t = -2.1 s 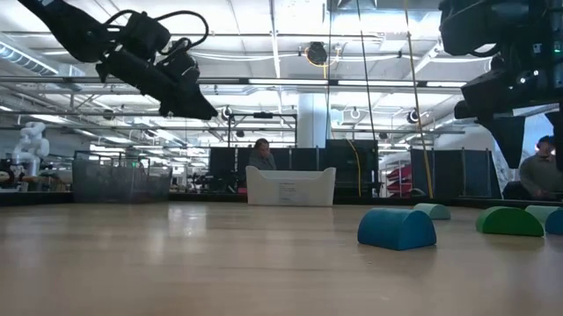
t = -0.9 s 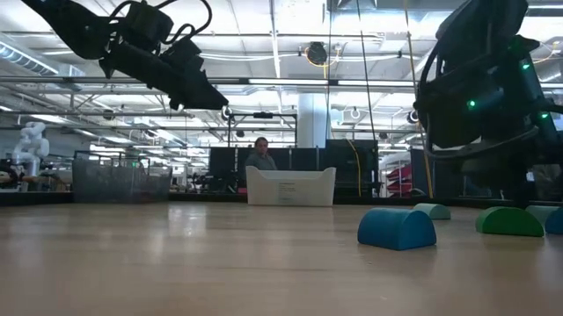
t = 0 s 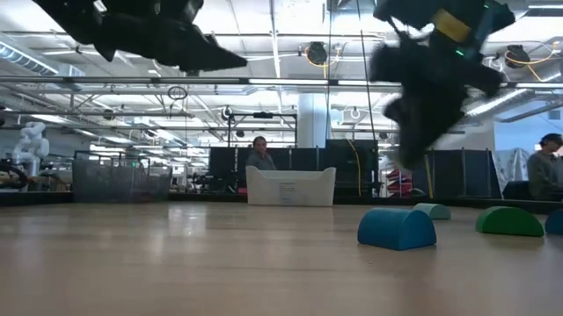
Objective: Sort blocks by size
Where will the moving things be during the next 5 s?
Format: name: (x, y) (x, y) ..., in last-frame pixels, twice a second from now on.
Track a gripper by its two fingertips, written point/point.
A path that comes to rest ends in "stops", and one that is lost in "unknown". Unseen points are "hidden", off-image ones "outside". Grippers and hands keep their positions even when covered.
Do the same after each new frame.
pale green half-round block: (402, 158) (333, 115) (310, 79) (287, 44) (278, 44) (275, 39) (274, 40) (271, 41) (251, 64) (215, 98) (178, 132)
robot's left gripper: (246, 63)/(242, 62) (248, 40)/(234, 50) (275, 45)/(268, 61) (279, 28)/(271, 55) (286, 26)/(277, 56) (286, 30)/(278, 58) (285, 32)/(280, 49) (284, 40)/(284, 50) (255, 69)/(259, 76) (211, 113)/(217, 118) (163, 145)/(172, 149)
robot's right gripper: (410, 171)/(403, 171) (331, 120)/(330, 126) (288, 61)/(290, 72) (280, 40)/(282, 53) (270, 38)/(272, 52) (269, 35)/(272, 49) (269, 36)/(272, 51) (271, 40)/(275, 61) (326, 85)/(335, 95) (362, 132)/(371, 143) (359, 118)/(367, 131)

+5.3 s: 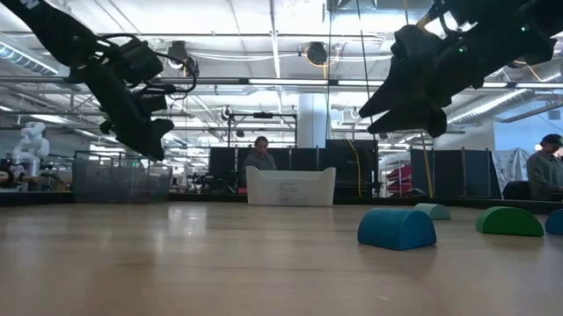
pale green half-round block: (432, 212) (432, 212) (432, 212) (432, 212) (431, 212) (430, 212) (362, 164) (342, 129) (328, 99) (321, 83) (321, 82)
robot's left gripper: (151, 157)/(161, 160) (147, 158)/(160, 161) (163, 156)/(172, 159) (191, 141)/(198, 142) (224, 103)/(227, 99) (230, 89)/(232, 84) (236, 69)/(237, 60) (247, 67)/(243, 63) (269, 70)/(263, 76) (300, 56)/(296, 73) (325, 68)/(318, 92)
robot's right gripper: (359, 116)/(367, 130) (361, 138)/(369, 147) (405, 184)/(402, 184) (438, 212)/(426, 206) (431, 226)/(418, 220) (424, 224)/(416, 220) (353, 164)/(350, 164) (331, 127)/(330, 130) (318, 90)/(318, 98) (311, 72)/(310, 82) (311, 72)/(310, 83)

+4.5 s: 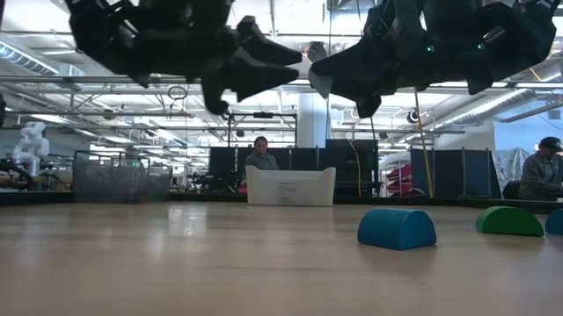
pale green half-round block: (321, 83) (321, 82) (321, 81) (324, 78) (304, 78) (260, 111) (199, 120) (155, 142) (143, 151) hidden hidden
robot's left gripper: (300, 56)/(296, 73) (325, 68)/(318, 92) (336, 76)/(331, 95) (338, 81)/(336, 90) (315, 76)/(316, 82) (264, 110)/(265, 114) (204, 123)/(207, 126) (156, 145)/(160, 148) (141, 154)/(145, 157) (141, 155)/(152, 160) (177, 157)/(183, 155)
robot's right gripper: (311, 72)/(310, 82) (311, 72)/(310, 83) (311, 71)/(310, 81) (310, 67)/(309, 80) (331, 55)/(331, 70) (363, 75)/(367, 87) (379, 149)/(385, 157) (372, 168)/(380, 176) (370, 164)/(377, 172) (364, 150)/(367, 160) (393, 133)/(377, 150)

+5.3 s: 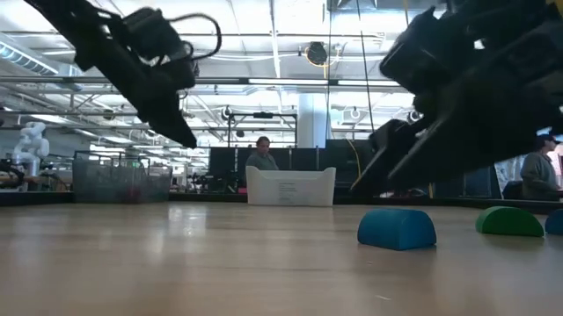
blue half-round block: (397, 229) (408, 231) (367, 174) (320, 118) (281, 83) (270, 77) (258, 66) (252, 61) (254, 50) (230, 69) (184, 103)
robot's left gripper: (194, 149)/(194, 144) (204, 108)/(197, 97) (214, 86)/(192, 82) (241, 60)/(211, 69) (269, 42)/(243, 61) (280, 54)/(259, 74) (283, 61)/(267, 78) (279, 61)/(269, 70) (281, 56)/(276, 60) (245, 82)/(245, 85) (195, 104)/(198, 105)
robot's right gripper: (390, 179)/(358, 190) (437, 237)/(388, 236) (400, 221)/(383, 225) (315, 111)/(309, 132) (279, 82)/(278, 104) (267, 66)/(267, 88) (258, 59)/(258, 81) (253, 53)/(252, 76) (255, 57)/(256, 96) (306, 146)/(319, 162) (323, 137)/(331, 157)

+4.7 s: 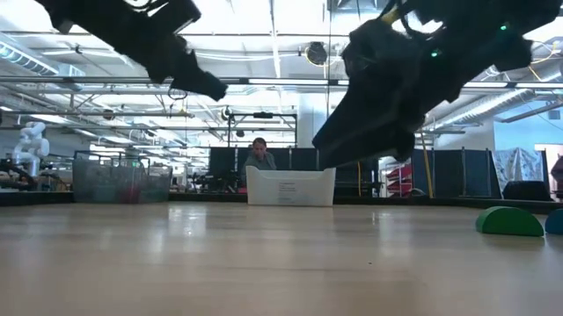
blue half-round block: (212, 87) (168, 113) (143, 130) hidden hidden hidden hidden hidden hidden hidden hidden
dark green half-round block: (509, 221) (509, 221) (509, 221) (509, 221) (509, 221) (500, 221) (484, 220) (482, 220) (480, 220) (480, 220) (421, 206)
robot's left gripper: (226, 92)/(227, 94) (167, 122)/(172, 124) (138, 138)/(145, 141) (132, 143)/(144, 148) (172, 140)/(180, 139) (205, 108)/(208, 104) (213, 87)/(211, 79) (220, 63)/(216, 53) (237, 81)/(230, 74) (249, 93)/(244, 88) (253, 72)/(245, 73)
robot's right gripper: (314, 146)/(325, 163) (333, 144)/(341, 163) (339, 152)/(349, 171) (351, 155)/(359, 174) (460, 138)/(459, 159) (516, 176)/(500, 183) (492, 218)/(483, 210) (483, 177)/(476, 172) (485, 203)/(481, 195) (482, 234)/(480, 222) (439, 216)/(440, 212)

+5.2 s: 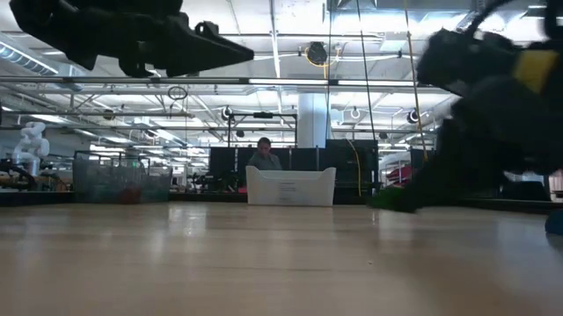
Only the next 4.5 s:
dark green half-round block: (392, 199) (321, 179) (286, 153) (257, 104) (246, 82) (246, 86) (247, 86) (245, 79) (222, 91) (188, 123)
robot's left gripper: (253, 55)/(242, 57) (250, 46)/(237, 52) (253, 54)/(242, 62) (245, 67)/(228, 85) (255, 74)/(239, 96) (266, 67)/(254, 89) (263, 81)/(257, 94) (261, 72)/(259, 82) (231, 91)/(232, 96) (195, 121)/(199, 124)
robot's right gripper: (398, 205)/(400, 201) (325, 183)/(330, 184) (291, 166)/(296, 170) (253, 102)/(256, 113) (245, 73)/(246, 87) (246, 85)/(248, 98) (247, 84)/(248, 98) (257, 61)/(261, 84) (311, 88)/(321, 100) (318, 97)/(328, 108)

